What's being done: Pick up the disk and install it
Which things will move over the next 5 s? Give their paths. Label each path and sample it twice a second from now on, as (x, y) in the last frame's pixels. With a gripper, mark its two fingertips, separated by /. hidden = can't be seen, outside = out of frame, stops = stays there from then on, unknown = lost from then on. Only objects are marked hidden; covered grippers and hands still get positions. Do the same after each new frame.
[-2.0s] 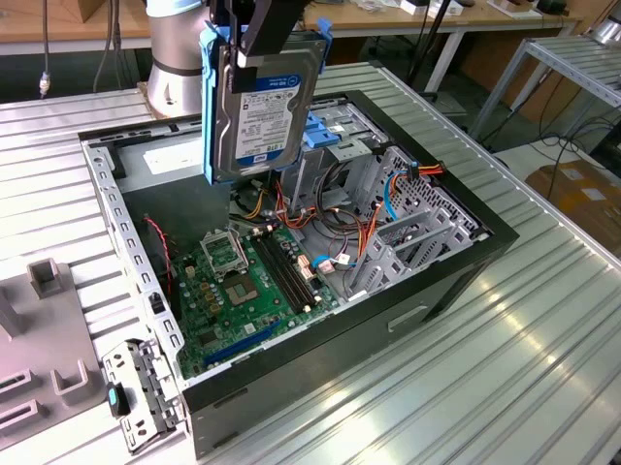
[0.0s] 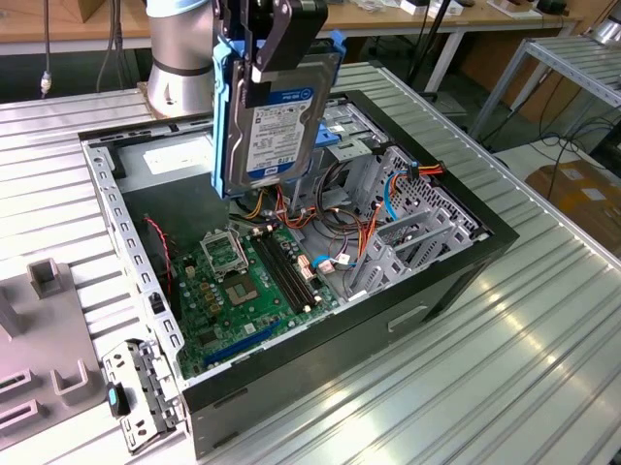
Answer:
hard disk in blue caddy: (276, 118) (279, 120) (283, 122) (290, 129) (296, 135) (300, 138) (303, 143) (307, 147) (310, 152) (323, 151) (336, 149)
gripper: (243, 88)/(257, 106) (246, 90)/(261, 108) (250, 93)/(265, 111) (256, 97)/(271, 115) (264, 105)/(280, 124) (268, 109)/(283, 129) (272, 114)/(288, 134) (275, 118)/(291, 138) (278, 122)/(295, 142) (288, 122)/(305, 142) (310, 118)/(328, 137)

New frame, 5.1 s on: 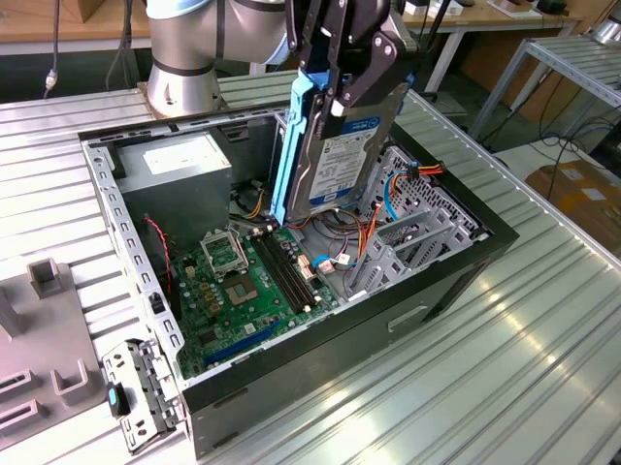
hard disk in blue caddy: (339, 149) (340, 150) (354, 154) (376, 161) (387, 165) (398, 170) (410, 172) (429, 170) (439, 168) (444, 168) (444, 173)
gripper: (313, 117)/(330, 136) (314, 117)/(332, 136) (329, 133)/(347, 152) (355, 132)/(373, 150) (368, 136)/(386, 154) (379, 143)/(398, 162) (394, 143)/(414, 161) (410, 141)/(429, 159) (426, 138)/(445, 155) (431, 138)/(450, 155) (430, 144)/(448, 160)

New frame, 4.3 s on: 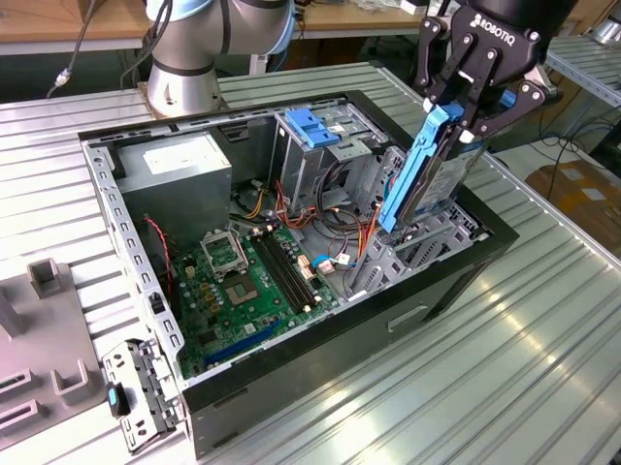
hard disk in blue caddy: (444, 167) (444, 171) (444, 176) (444, 179) (443, 180) (443, 181) (442, 181) (441, 184) (440, 186) stops
gripper: (430, 138)/(449, 155) (430, 141)/(449, 158) (431, 147)/(449, 164) (431, 150)/(450, 167) (432, 151)/(450, 167) (430, 151)/(449, 168) (429, 153)/(448, 169) (428, 156)/(446, 172) (427, 157)/(445, 174) (426, 159)/(444, 176) (425, 162)/(442, 178)

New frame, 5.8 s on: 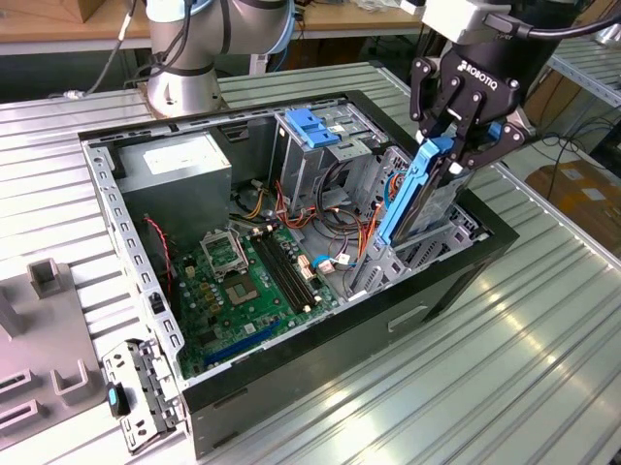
hard disk in blue caddy: (436, 194) (434, 197) (432, 199) (431, 202) (429, 206) (426, 209) (424, 213) (422, 216) (420, 219) (418, 223) (416, 227)
gripper: (423, 165)/(440, 182) (421, 168)/(439, 184) (420, 171)/(437, 187) (418, 174)/(435, 191) (416, 177)/(433, 194) (415, 181)/(431, 197) (411, 187)/(427, 203) (409, 191)/(425, 207) (407, 195)/(423, 211) (405, 200)/(420, 216) (403, 204)/(418, 220)

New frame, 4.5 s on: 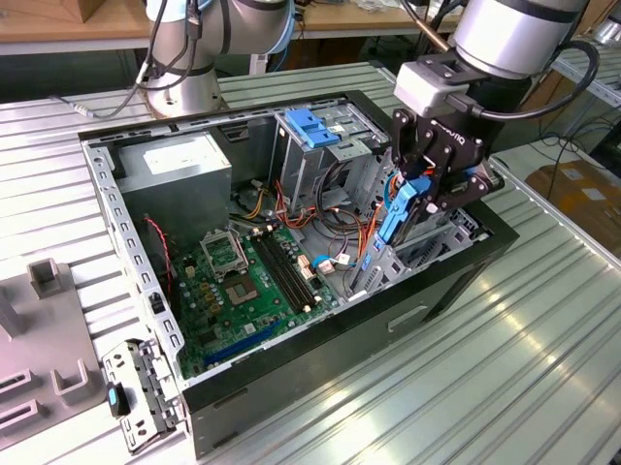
hard disk in blue caddy: (418, 223) (416, 227) (414, 229) (413, 231) (404, 248) stops
gripper: (405, 200)/(420, 216) (403, 204)/(418, 220) (401, 209)/(415, 224) (400, 210)/(415, 225) (400, 210)/(415, 226) (397, 206)/(419, 229) (398, 207)/(417, 228) (406, 217)/(408, 219) stops

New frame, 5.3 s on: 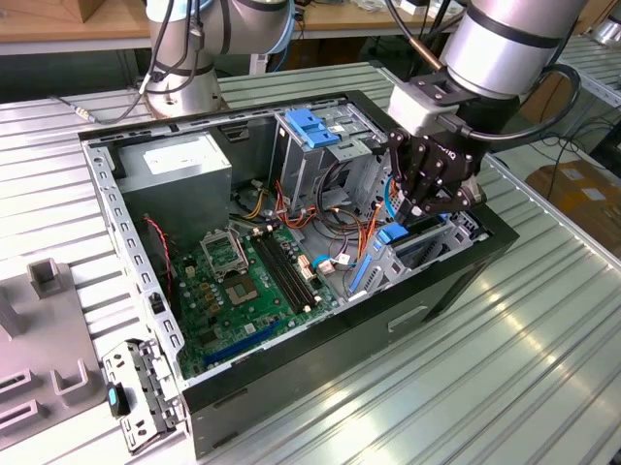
gripper: (407, 218)/(407, 219) (413, 215)/(414, 215) (423, 209)/(424, 210) (433, 204)/(433, 205) (440, 200)/(440, 200) (440, 199)/(441, 199) (444, 196)/(444, 196) (444, 189)/(444, 189) (443, 179)/(444, 179) stops

